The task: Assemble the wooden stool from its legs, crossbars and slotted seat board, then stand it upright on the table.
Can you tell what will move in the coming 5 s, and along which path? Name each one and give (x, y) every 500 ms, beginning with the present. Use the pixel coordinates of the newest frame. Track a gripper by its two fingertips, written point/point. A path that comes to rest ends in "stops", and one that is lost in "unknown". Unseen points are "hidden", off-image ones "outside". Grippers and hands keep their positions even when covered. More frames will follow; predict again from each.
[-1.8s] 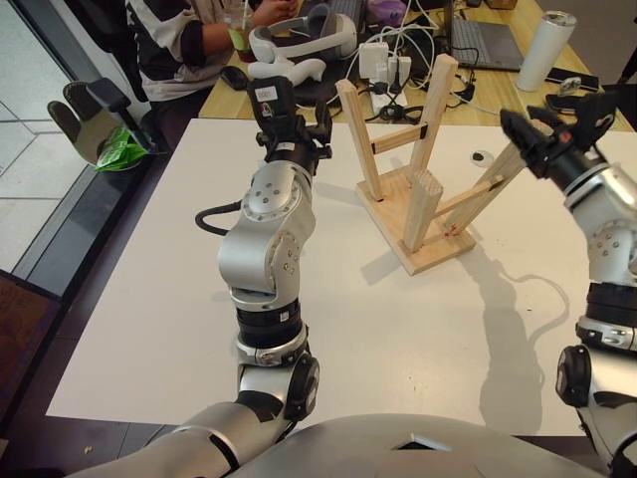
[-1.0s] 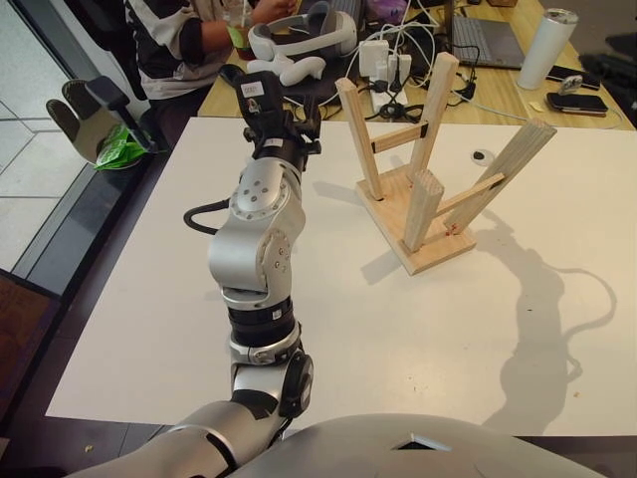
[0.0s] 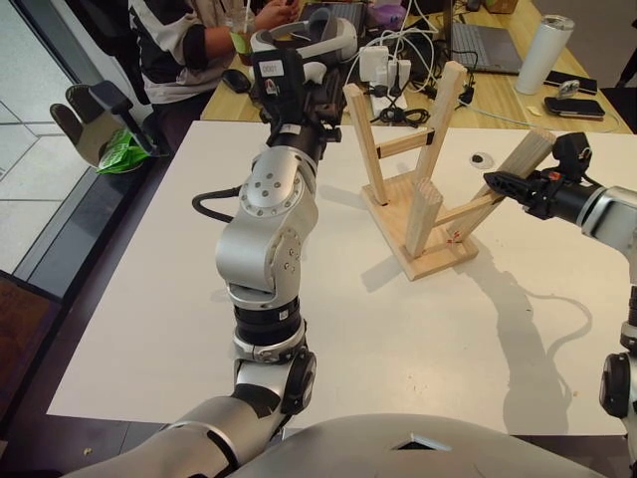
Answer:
wooden stool: (431, 185) (430, 184) (429, 183) (428, 184) (422, 188) (417, 191) (417, 191) (415, 192) (416, 193) (421, 191) (421, 191)
left gripper: (284, 66)/(335, 68) (278, 68)/(330, 71) (324, 89)/(370, 98) (378, 116)/(416, 134) (388, 159)/(428, 186) (401, 193)/(441, 226) (417, 192)/(451, 220) (411, 193)/(443, 217) (409, 194)/(440, 219) (420, 191)/(449, 218) (419, 190)/(448, 217)
right gripper: (484, 176)/(494, 173) outside outside (519, 150)/(549, 141) (512, 150)/(541, 142) (506, 150)/(534, 142) (506, 151)/(533, 143) (506, 152)/(533, 143) (510, 155)/(538, 147) (516, 150)/(544, 146) (576, 73)/(594, 70)

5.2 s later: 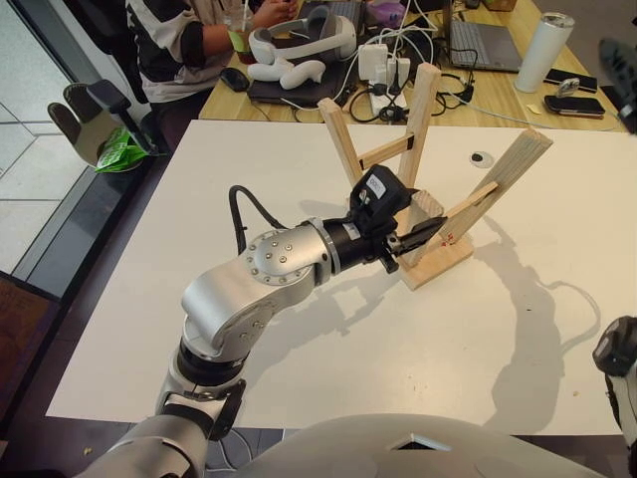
wooden stool: (421, 191) (421, 191) (419, 194) (412, 191) (411, 188) (410, 186) (410, 179) (398, 172) (399, 188) (391, 185) (386, 195)
left gripper: (419, 190)/(448, 217) (417, 191)/(446, 218) (412, 193)/(440, 220) (407, 190)/(434, 217) (404, 184)/(432, 210) (402, 178)/(431, 203) (393, 129)/(427, 149) (390, 116)/(426, 134) (347, 115)/(384, 129) (205, 126)/(246, 115) (294, 182)/(336, 184)
right gripper: (600, 42)/(614, 40) (472, 146)/(482, 139) (454, 202)/(462, 198) (454, 194)/(463, 192) (467, 146)/(476, 144) (482, 92)/(491, 89) (436, 210)/(444, 206) (447, 43)/(457, 39) (390, 193)/(399, 189) outside (473, 156)/(524, 168)

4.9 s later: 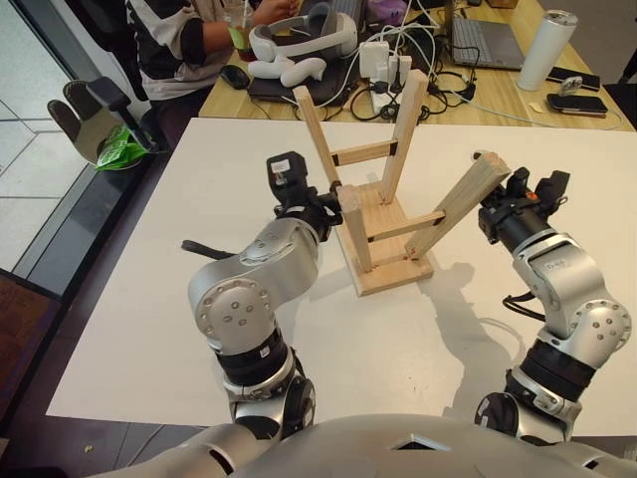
wooden stool: (387, 194) (383, 199) (381, 203) (386, 204) (390, 205) (395, 204) (413, 172) (446, 161) (482, 183) (490, 187) (484, 189)
left gripper: (295, 182)/(336, 184) (289, 181)/(332, 183) (281, 174)/(325, 176) (263, 149)/(308, 150) (245, 123)/(291, 124) (253, 126)/(298, 127) (255, 125)/(300, 127) (255, 125)/(301, 126) (250, 123)/(296, 124) (251, 122)/(297, 123) (262, 121)/(308, 122)
right gripper: (475, 155)/(524, 168) (468, 160)/(526, 166) (465, 167)/(527, 166) (473, 181)/(522, 175) (482, 194)/(518, 184) (479, 178)/(501, 180) (489, 195)/(529, 198) (509, 216)/(546, 213) (509, 229)/(532, 227) (440, 229)/(488, 217) (398, 227)/(451, 216)

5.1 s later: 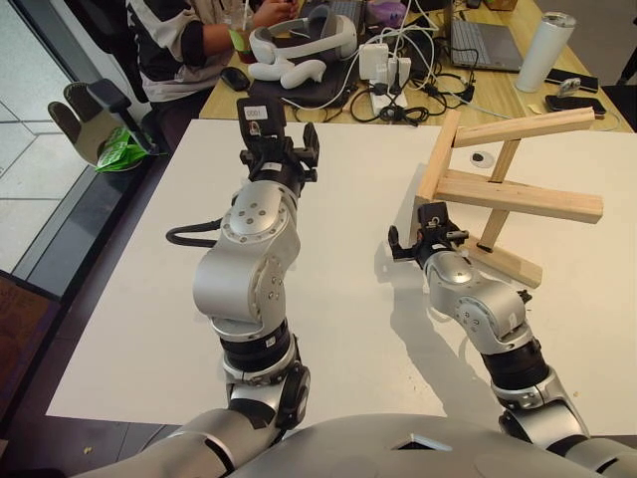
wooden stool: (483, 189) (483, 189) (484, 183) (481, 169) (476, 157) (475, 148) (445, 126) (455, 111) (464, 105) (464, 112) (464, 120)
right gripper: (392, 226)/(444, 216) (407, 207)/(460, 204) (405, 201)/(445, 199) (423, 196)/(444, 195) (426, 187)/(447, 186) (427, 170)/(448, 172) (408, 137)/(433, 142) (434, 108)/(453, 121) (462, 87)/(474, 108) (467, 91)/(474, 115) (466, 100)/(470, 126)

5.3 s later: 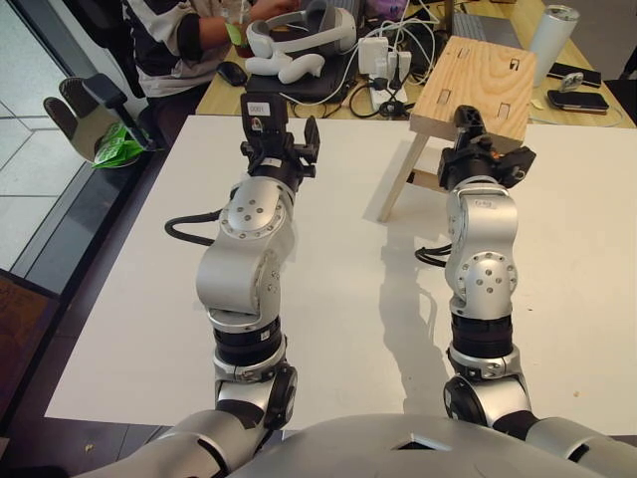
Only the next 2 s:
wooden stool: (464, 125) (464, 129) (464, 132) (463, 143) (461, 149)
left gripper: (266, 113)/(313, 116) (254, 108)/(302, 109) (242, 104)/(291, 103) (230, 104)/(283, 99) (280, 177)/(321, 175)
right gripper: (465, 106)/(468, 132) (454, 76)/(483, 92) (444, 47)/(498, 51) (433, 109)/(499, 96) (441, 178)/(500, 171)

